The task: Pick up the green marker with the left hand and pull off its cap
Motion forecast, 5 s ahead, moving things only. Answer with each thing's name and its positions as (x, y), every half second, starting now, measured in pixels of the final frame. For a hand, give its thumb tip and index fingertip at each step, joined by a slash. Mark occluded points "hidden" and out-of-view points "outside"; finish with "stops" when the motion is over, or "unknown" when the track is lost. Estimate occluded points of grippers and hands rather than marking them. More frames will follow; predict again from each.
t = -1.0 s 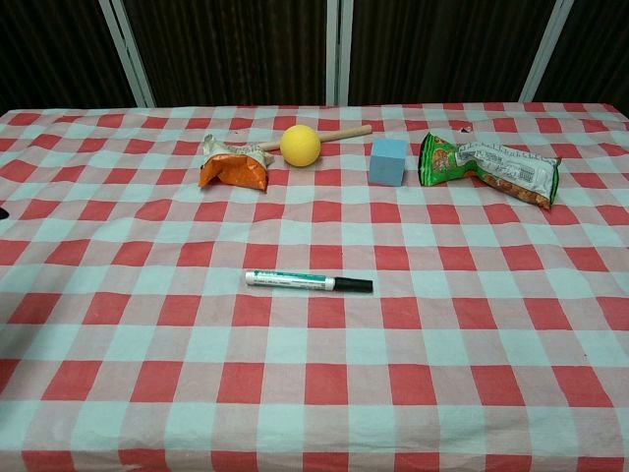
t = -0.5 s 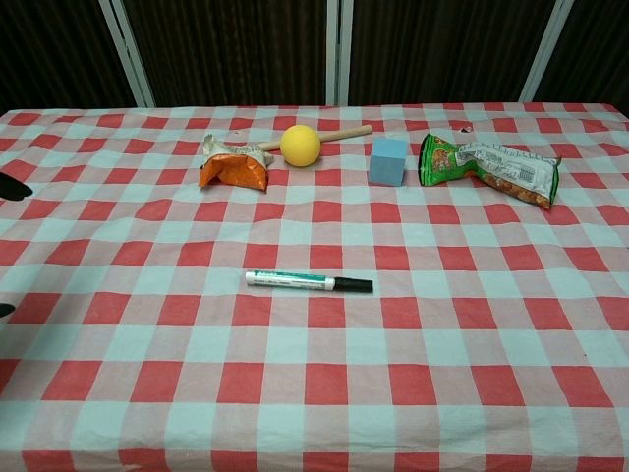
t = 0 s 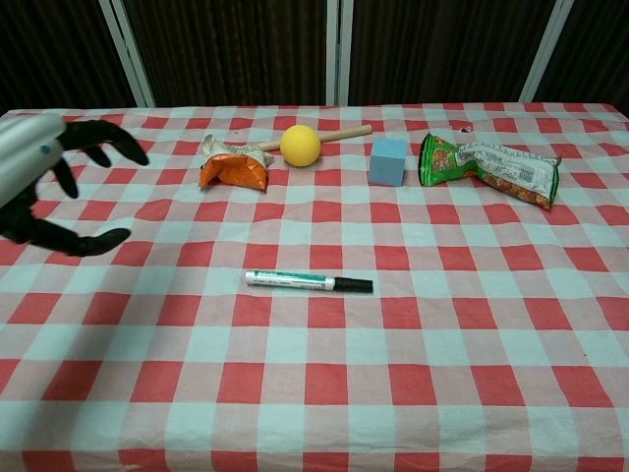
green and white marker body: (297, 281) (297, 281) (297, 281) (297, 281) (297, 281) (298, 278) (313, 258) (339, 230) (358, 217) (364, 213) (363, 215)
black marker cap: (354, 285) (354, 285) (354, 285) (354, 285) (354, 285) (355, 279) (371, 255) (399, 225) (419, 210) (426, 207) (428, 206)
left robot hand: (130, 232)/(147, 163) (276, 242)/(288, 202) (293, 270)/(298, 245) (287, 287)/(294, 262) (282, 290)/(289, 267) (285, 289)/(288, 269) (301, 271)/(301, 251) (328, 244)/(326, 223) (346, 232)/(344, 211) (352, 229)/(350, 207) (351, 230)/(348, 209)
right robot hand: outside outside outside outside outside outside outside (529, 228)/(517, 167) (449, 219)/(440, 183) (418, 219)/(413, 195) (414, 219)/(418, 201)

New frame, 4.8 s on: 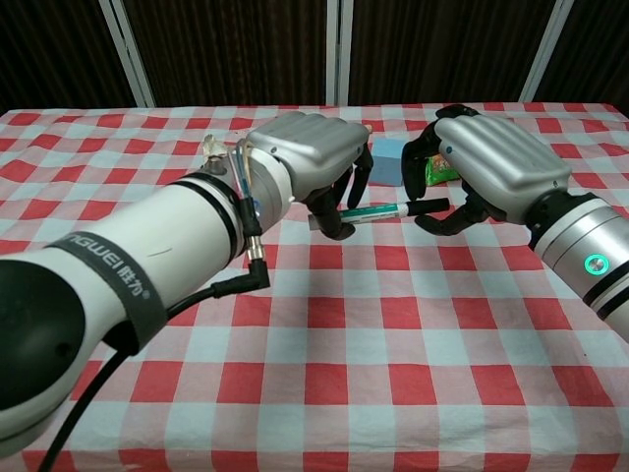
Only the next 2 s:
green and white marker body: (366, 214) (360, 215) (310, 220) (269, 229) (261, 247)
black marker cap: (429, 206) (427, 206) (461, 208) (483, 216) (463, 236)
left robot hand: (354, 230)/(351, 208) (348, 231)/(345, 209) (300, 234)/(301, 214) (259, 241)/(264, 219) (245, 259)/(258, 227)
right robot hand: (416, 219)/(413, 200) (412, 218)/(426, 204) (446, 219)/(467, 207) (472, 226)/(491, 212) (465, 247)/(456, 222)

